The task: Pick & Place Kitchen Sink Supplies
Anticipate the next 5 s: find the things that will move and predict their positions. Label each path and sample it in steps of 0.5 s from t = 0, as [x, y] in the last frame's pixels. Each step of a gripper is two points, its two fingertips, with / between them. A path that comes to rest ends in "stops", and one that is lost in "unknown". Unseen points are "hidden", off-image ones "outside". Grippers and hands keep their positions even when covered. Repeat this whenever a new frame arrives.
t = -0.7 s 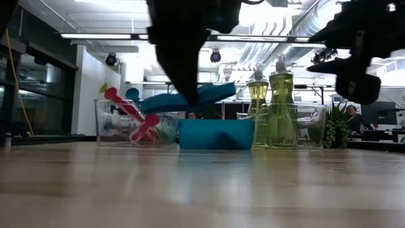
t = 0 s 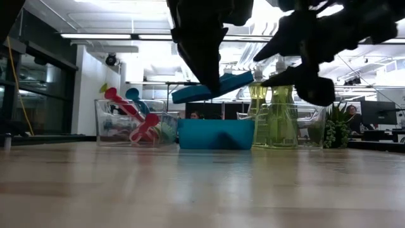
blue sponge: [213, 88] [214, 88] [215, 87] [221, 87] [226, 87] [232, 86] [236, 82] [240, 77] [203, 78] [206, 90] [206, 106]
robot's left gripper: [209, 81]/[212, 80] [210, 81]/[213, 79] [213, 80]/[214, 79] [213, 80]/[214, 79] [212, 82]/[210, 78] [169, 46]/[166, 46] [145, 25]/[148, 32] [147, 39]/[148, 34] [156, 14]/outside [148, 19]/[136, 3] [146, 25]/[135, 9]
robot's right gripper: [254, 59]/[260, 82] [232, 63]/[240, 86] [231, 73]/[235, 84] [232, 78]/[233, 80] [234, 83]/[234, 83] [247, 74]/[247, 74] [279, 68]/[279, 68] [255, 73]/[255, 73] [212, 72]/[212, 72] [213, 84]/[213, 84] [213, 100]/[213, 100]

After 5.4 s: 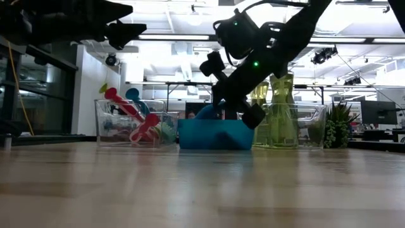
blue sponge: [208, 115] [207, 120] [207, 126] [206, 129] stops
robot's left gripper: [146, 24]/[134, 7] [146, 24]/[134, 7] [146, 24]/[134, 7] [145, 22]/[134, 4] [146, 20]/[138, 3] [127, 25]/[119, 4] [129, 30]/[123, 13] [124, 13]/outside [116, 10]/outside [110, 19]/[105, 7] [113, 34]/[108, 21]
robot's right gripper: [214, 107]/[214, 108] [209, 107]/[213, 113] [202, 106]/[210, 116] [218, 91]/[228, 101] [242, 23]/[252, 34] [287, 25]/[287, 42] [305, 40]/[303, 54] [318, 40]/[314, 53] [324, 28]/[320, 41] [319, 36]/[315, 50] [321, 47]/[316, 59]

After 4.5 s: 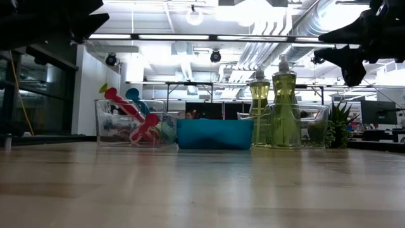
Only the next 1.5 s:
robot's left gripper: [110, 19]/[105, 7] [113, 34]/[108, 21] [116, 52]/[110, 43] [115, 68]/[108, 62]
robot's right gripper: [319, 36]/[315, 50] [321, 47]/[316, 59] stops

